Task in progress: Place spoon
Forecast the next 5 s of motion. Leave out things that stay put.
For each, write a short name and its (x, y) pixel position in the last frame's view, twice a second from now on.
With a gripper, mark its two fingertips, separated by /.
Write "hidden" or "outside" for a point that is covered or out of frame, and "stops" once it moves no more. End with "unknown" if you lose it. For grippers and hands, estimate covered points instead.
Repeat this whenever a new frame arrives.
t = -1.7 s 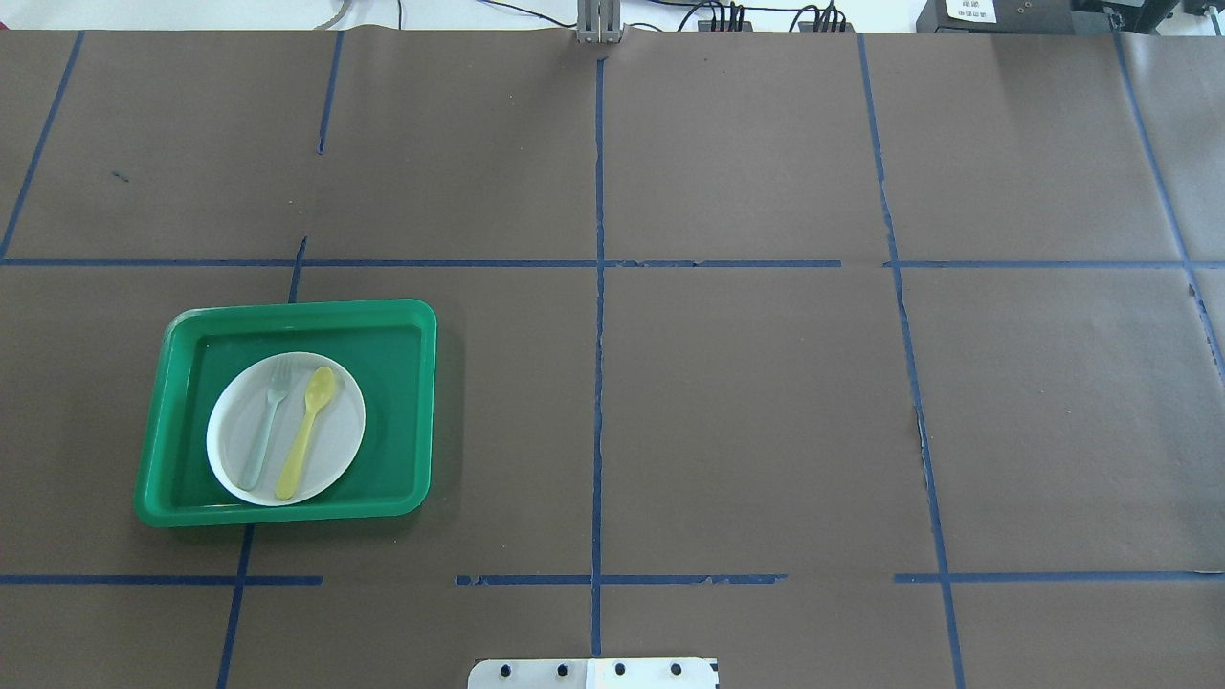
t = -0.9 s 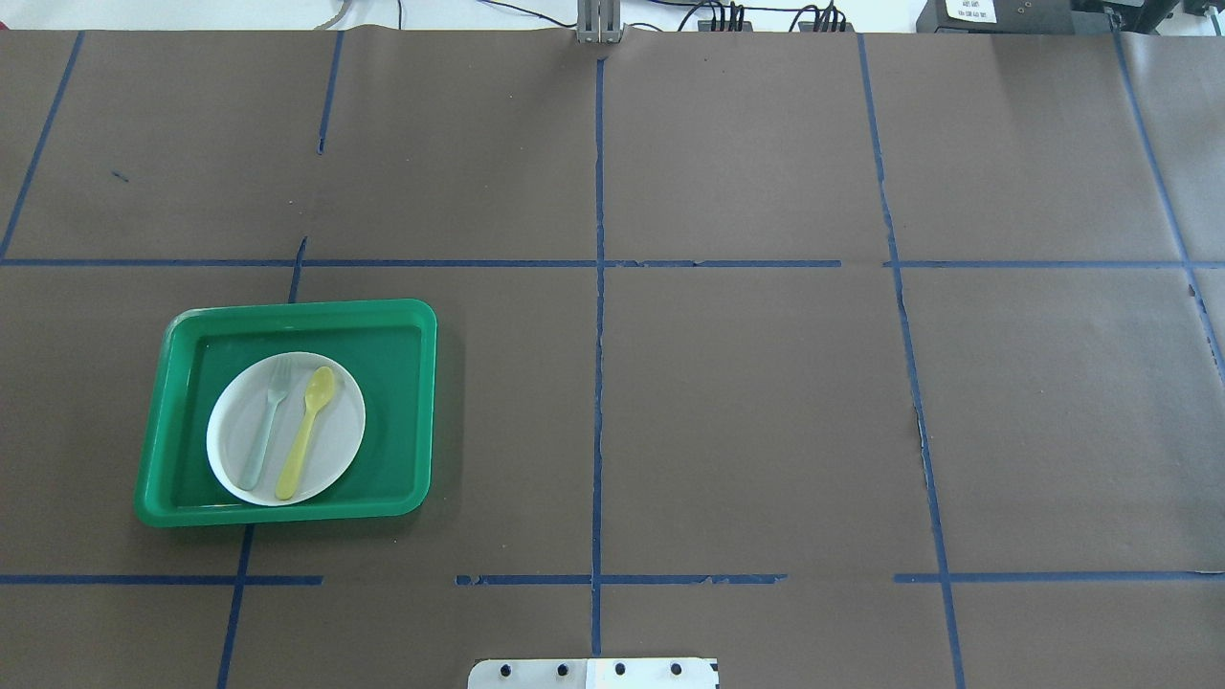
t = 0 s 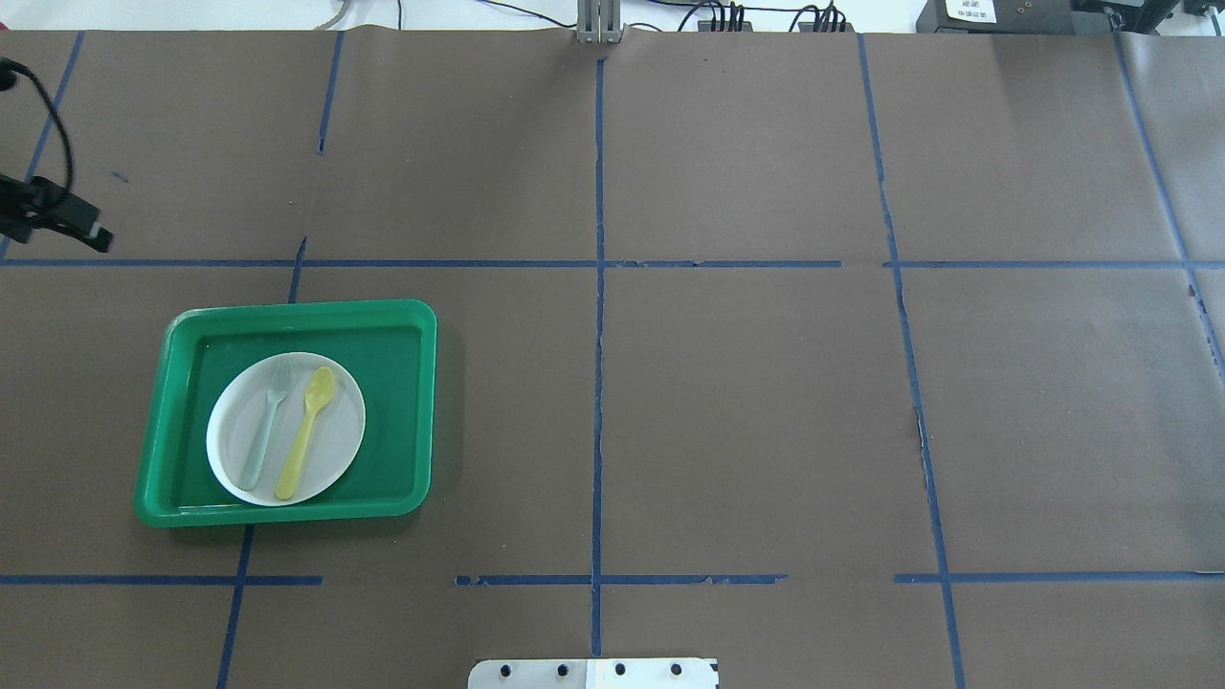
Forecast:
yellow plastic spoon: (308, 429) (308, 429) (308, 429) (308, 429) (309, 429) (311, 430) (312, 428) (321, 416) (371, 394) (394, 407) (409, 415)
robot's left gripper: (28, 234)/(102, 245) (193, 303)/(264, 317) (264, 367)/(328, 384) (281, 400)/(334, 414) (286, 410)/(333, 423) (293, 421)/(328, 431) (305, 429)/(316, 432) (309, 415)/(320, 418) (364, 394)/(376, 394) (400, 412)/(411, 410) (403, 417)/(415, 416)

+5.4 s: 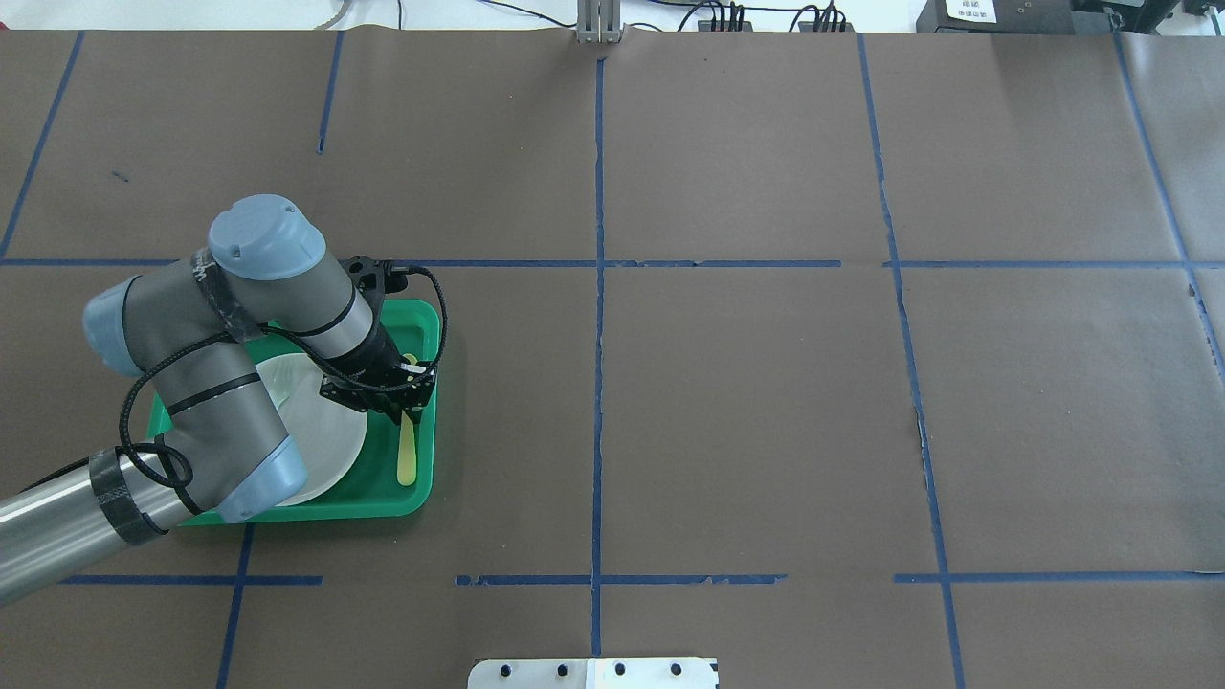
robot's left gripper: (399, 416)/(416, 414) (370, 387)/(423, 382) (321, 330)/(378, 322) (133, 244)/(194, 243) outside outside outside outside outside outside outside

